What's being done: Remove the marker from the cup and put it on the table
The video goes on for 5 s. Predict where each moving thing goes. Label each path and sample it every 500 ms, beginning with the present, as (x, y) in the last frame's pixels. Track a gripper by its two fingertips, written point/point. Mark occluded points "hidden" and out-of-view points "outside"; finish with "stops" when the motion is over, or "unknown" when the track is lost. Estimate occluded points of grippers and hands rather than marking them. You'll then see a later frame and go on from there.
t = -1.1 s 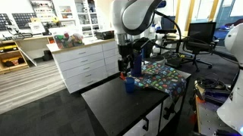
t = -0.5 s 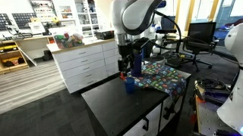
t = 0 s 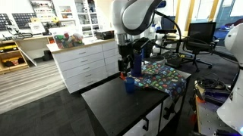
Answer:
gripper: (132, 68)/(126, 76) (132, 68)/(126, 76) (131, 69)/(125, 76) (130, 68)/(123, 76) (129, 66)/(123, 73) (127, 66)/(121, 72) (127, 69)/(120, 76) (126, 72)/(120, 78) (125, 74)/(121, 78) (123, 74)/(121, 76) (123, 74)/(122, 76)

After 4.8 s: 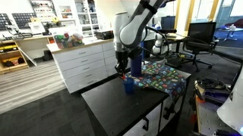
white marker with orange cap: (127, 82) (127, 80) (126, 76) (123, 72) (121, 74) (128, 86) (132, 94) (131, 99) (127, 104) stops
gripper: (123, 74)/(122, 76) (123, 73)/(122, 75) (122, 68)/(121, 70) (119, 63)/(117, 65) (117, 65)/(115, 67) (121, 77)/(120, 79) (125, 87)/(124, 90) (124, 92)/(123, 94) (123, 90)/(121, 96) (120, 85)/(115, 94) (112, 78)/(107, 86)

